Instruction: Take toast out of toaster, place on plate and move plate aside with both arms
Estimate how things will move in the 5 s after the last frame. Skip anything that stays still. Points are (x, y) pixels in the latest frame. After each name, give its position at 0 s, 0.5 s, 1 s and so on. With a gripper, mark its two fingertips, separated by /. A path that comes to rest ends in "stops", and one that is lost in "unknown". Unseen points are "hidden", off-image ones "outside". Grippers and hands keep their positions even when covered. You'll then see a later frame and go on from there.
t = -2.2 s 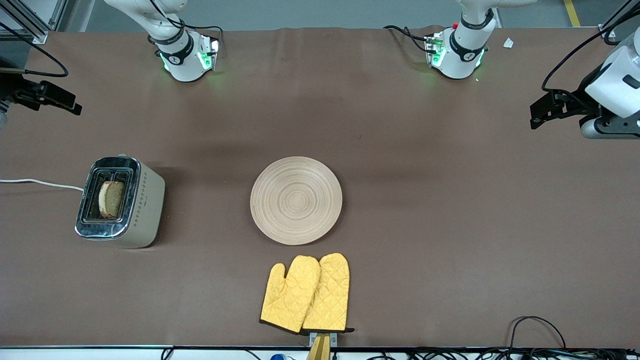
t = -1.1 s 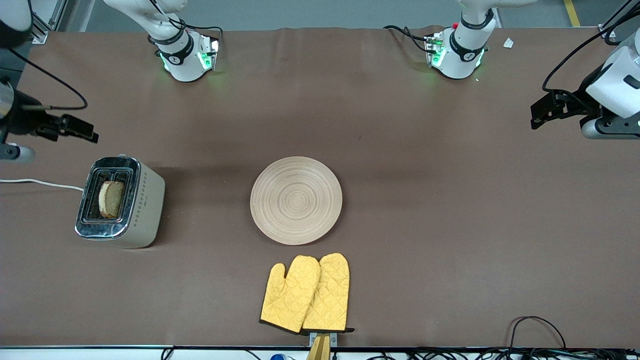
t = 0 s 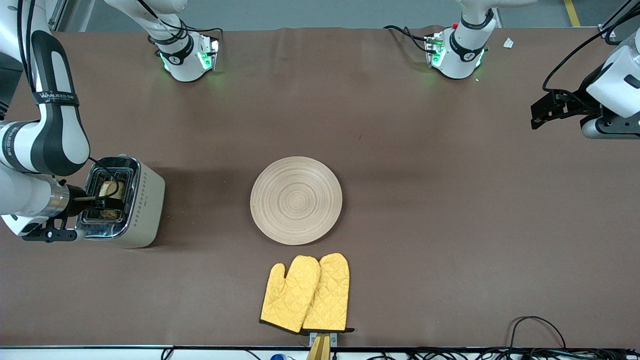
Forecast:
slice of toast: (115, 200) (115, 200) (114, 199) (97, 179) (168, 176) (243, 174) (292, 180) (287, 202) (273, 200) stops
robot's left gripper: (534, 125)/(579, 126) (534, 125)/(579, 126) (535, 126)/(580, 126) (538, 126)/(583, 127) (538, 126)/(583, 127) (538, 126)/(583, 127) (538, 126)/(583, 127) (538, 126)/(583, 127) (545, 133)/(586, 132) (515, 181)/(544, 181) (426, 209)/(444, 210)
robot's right gripper: (90, 207)/(120, 207) (102, 200)/(116, 200) (104, 201)/(107, 201) (77, 171)/(80, 170) (181, 160)/(182, 160) (263, 161)/(264, 161) (285, 180)/(287, 180) (275, 201)/(277, 201) (259, 199)/(261, 199) (252, 200)/(267, 198) (226, 204)/(245, 201)

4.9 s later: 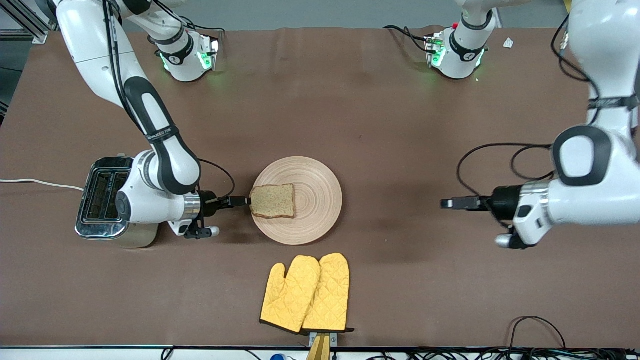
slice of toast: (272, 201) (272, 201) (272, 201) (272, 201) (272, 201) (277, 204) (284, 209) (302, 212) (371, 216) (426, 221) (443, 223)
round wooden plate: (296, 200) (296, 200) (296, 200) (296, 200) (296, 200) (301, 203) (309, 208) (329, 211) (400, 215) (453, 218) (469, 219)
robot's left gripper: (440, 205)/(459, 205) (373, 209)/(389, 211) (334, 201)/(344, 203) (334, 202)/(342, 206) (331, 203)/(335, 206) (330, 203)/(332, 204) (333, 210)/(334, 211) (372, 214)/(373, 215) (448, 219)/(449, 220) (501, 217)/(502, 218) (510, 215)/(511, 215)
robot's right gripper: (231, 204)/(250, 201) (190, 196)/(212, 194) (111, 166)/(143, 162) (35, 127)/(80, 126) (3, 119)/(50, 122) outside/(36, 122) (35, 117)/(77, 118) stops

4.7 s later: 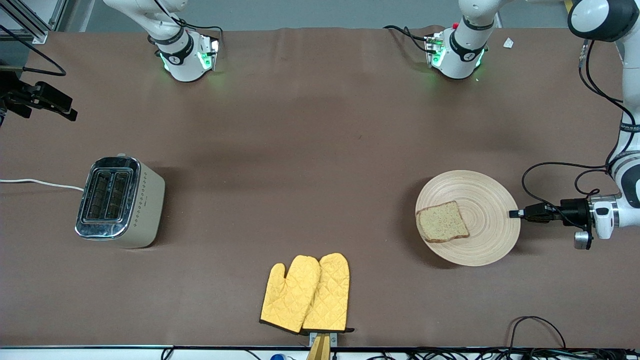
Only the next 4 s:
robot's left gripper: (509, 215)/(509, 216) (509, 215)/(509, 215) (521, 219)/(525, 224) (526, 223)/(549, 228) (514, 189)/(552, 192) (549, 153)/(595, 153) (557, 126)/(605, 125) (552, 115)/(599, 114) (556, 115)/(602, 114)

